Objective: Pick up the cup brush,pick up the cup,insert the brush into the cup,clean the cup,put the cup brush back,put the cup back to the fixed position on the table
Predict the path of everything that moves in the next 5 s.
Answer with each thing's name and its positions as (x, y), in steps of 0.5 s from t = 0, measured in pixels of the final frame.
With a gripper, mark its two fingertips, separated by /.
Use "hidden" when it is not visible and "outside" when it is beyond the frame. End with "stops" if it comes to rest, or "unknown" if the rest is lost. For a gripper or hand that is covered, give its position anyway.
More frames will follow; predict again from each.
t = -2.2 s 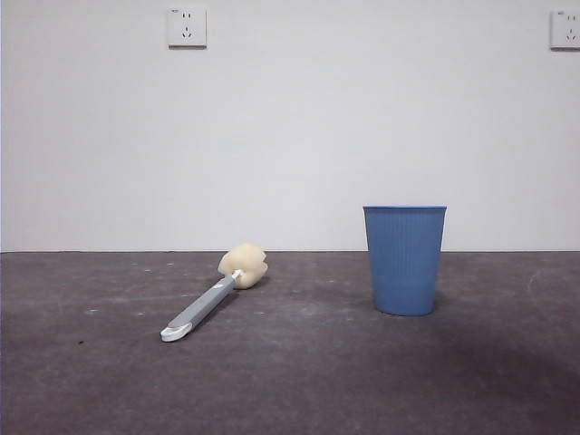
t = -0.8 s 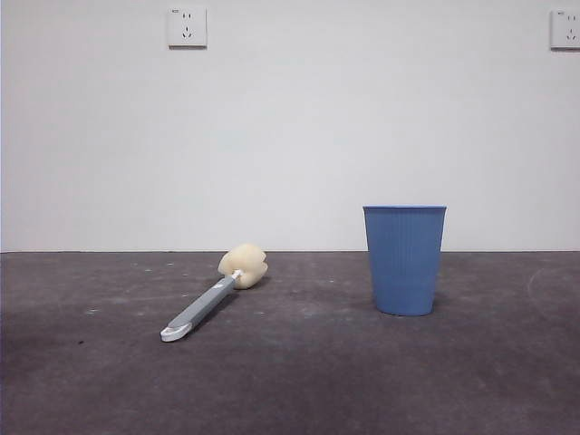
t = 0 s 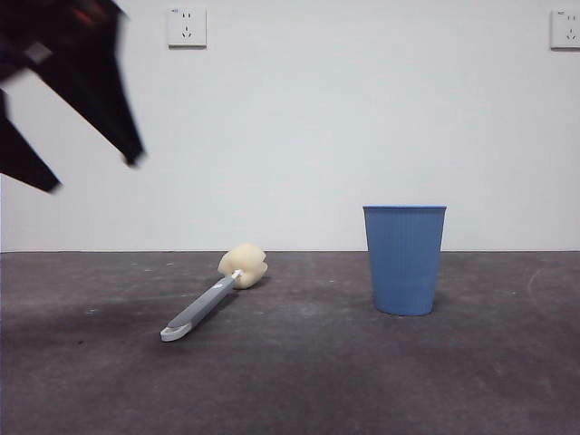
cup brush with grey handle and cream sponge head: (217, 291) (217, 291) (217, 291) (217, 291) (224, 247) (188, 151) (130, 42) (125, 31) (128, 31) (131, 53) (147, 119)
blue ribbed plastic cup: (404, 259) (404, 259) (404, 259) (404, 259) (404, 259) (404, 259) (404, 259) (404, 259) (404, 259) (406, 244) (423, 190)
left gripper: (55, 188)/(135, 162) (145, 279)/(227, 285) (143, 294)/(227, 303) (154, 318)/(217, 325) (169, 274)/(199, 283) (123, 174)/(142, 179) (49, 62)/(66, 61) (37, 51)/(55, 48) (39, 51)/(57, 47) (34, 53)/(52, 50) outside
right gripper: outside outside outside outside outside outside (405, 237)/(489, 261) (375, 251)/(449, 264) (358, 253)/(423, 261) (369, 248)/(423, 246) (394, 217)/(434, 189)

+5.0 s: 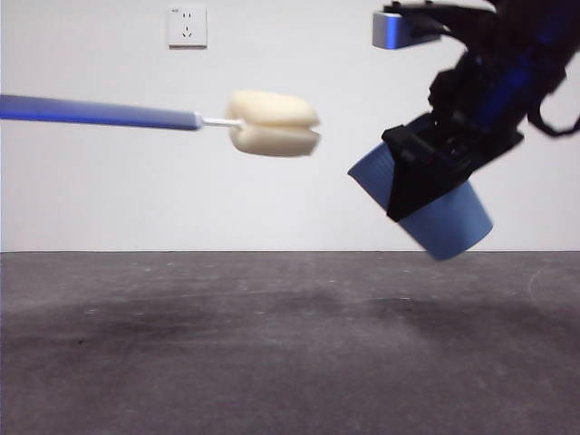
cup brush with grey handle and cream sponge head: (145, 118) (186, 148) (229, 176) (185, 163) (213, 182) (184, 171) (122, 106) (163, 178) (213, 282) (217, 299) (217, 300)
blue ribbed plastic cup: (422, 190) (423, 176) (396, 171) (401, 176) (398, 177) (398, 177) (416, 131) (454, 50) (477, 15) (462, 19) (434, 104)
left gripper: outside (18, 150)/(26, 151) (66, 180)/(80, 186) (10, 145)/(13, 151) (89, 209)/(103, 216) outside (0, 88)/(3, 88) (87, 204)/(101, 210) (165, 318)/(189, 328) (159, 330)/(223, 328) (127, 239)/(213, 220)
right gripper: (391, 217)/(433, 188) (419, 226)/(441, 193) (404, 230)/(426, 195) (412, 237)/(432, 199) (409, 240)/(429, 200) (407, 239)/(428, 200) (398, 173)/(441, 140) (410, 55)/(473, 42) (427, 0)/(495, 0) (409, 4)/(483, 8) (385, 95)/(457, 101)

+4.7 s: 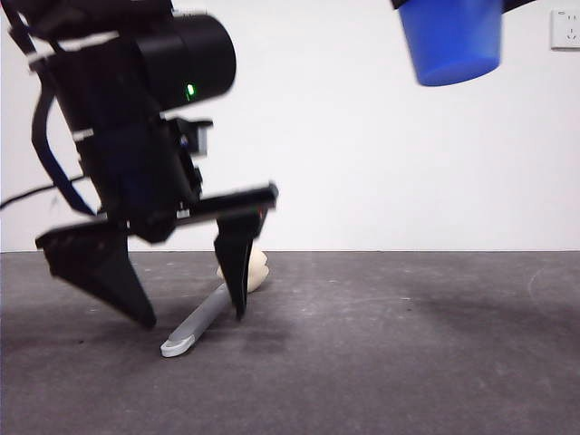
blue ribbed plastic cup: (450, 22) (424, 156) (407, 247) (409, 259) stops
left gripper: (150, 325)/(240, 318) (112, 184)/(196, 157) (86, 94)/(167, 57) (82, 95)/(162, 61) (81, 97)/(157, 65) (80, 104)/(136, 79) (83, 107)/(114, 93) (91, 88)/(97, 87) (88, 66)/(93, 65) outside outside
right gripper: (396, 6)/(473, 13) (379, 151)/(446, 157) (368, 249)/(429, 254) (366, 263)/(431, 266) (378, 243)/(448, 249) (459, 116)/(518, 151) (530, 22)/(571, 68) (553, 43)/(567, 53) stops

